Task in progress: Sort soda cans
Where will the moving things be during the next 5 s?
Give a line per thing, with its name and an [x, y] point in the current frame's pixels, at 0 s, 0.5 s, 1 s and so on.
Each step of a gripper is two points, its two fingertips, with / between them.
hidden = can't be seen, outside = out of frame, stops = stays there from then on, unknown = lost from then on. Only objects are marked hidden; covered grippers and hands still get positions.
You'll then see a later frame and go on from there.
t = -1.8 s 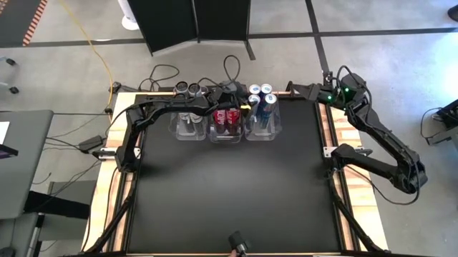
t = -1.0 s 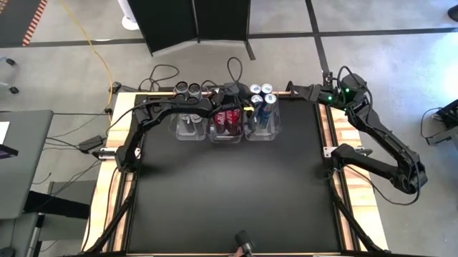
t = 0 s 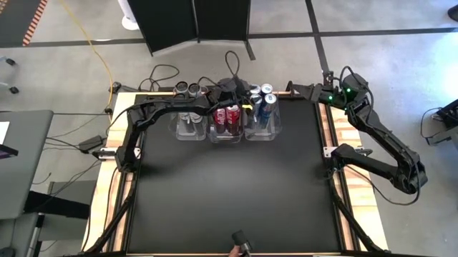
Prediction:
robot's left gripper: [258, 89]/[263, 98] [246, 77]/[253, 86] [241, 97]/[243, 100] [229, 108]/[229, 108] [203, 119]/[203, 119] [185, 134]/[185, 134] [190, 141]/[190, 141] [189, 141]/[189, 141] [191, 149]/[191, 149] [188, 149]/[188, 149] [183, 150]/[183, 150]
robot's right gripper: [292, 86]/[292, 86] [291, 83]/[291, 82] [286, 90]/[286, 90] [279, 114]/[279, 114] [253, 132]/[253, 132] [269, 138]/[269, 138] [282, 133]/[282, 133] [292, 130]/[292, 130] [292, 135]/[292, 135] [296, 131]/[296, 131] [292, 137]/[292, 137]

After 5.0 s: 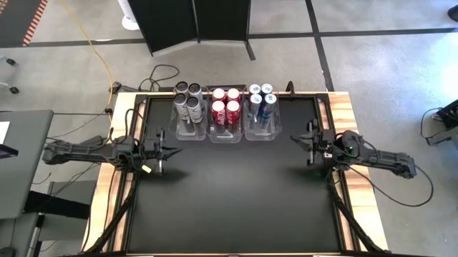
robot's left gripper: [183, 150]/[183, 150] [179, 153]/[179, 154] [179, 161]/[179, 161] stops
robot's right gripper: [292, 137]/[292, 137] [288, 140]/[288, 140] [288, 144]/[288, 144] [288, 152]/[288, 152] [287, 154]/[287, 154] stops

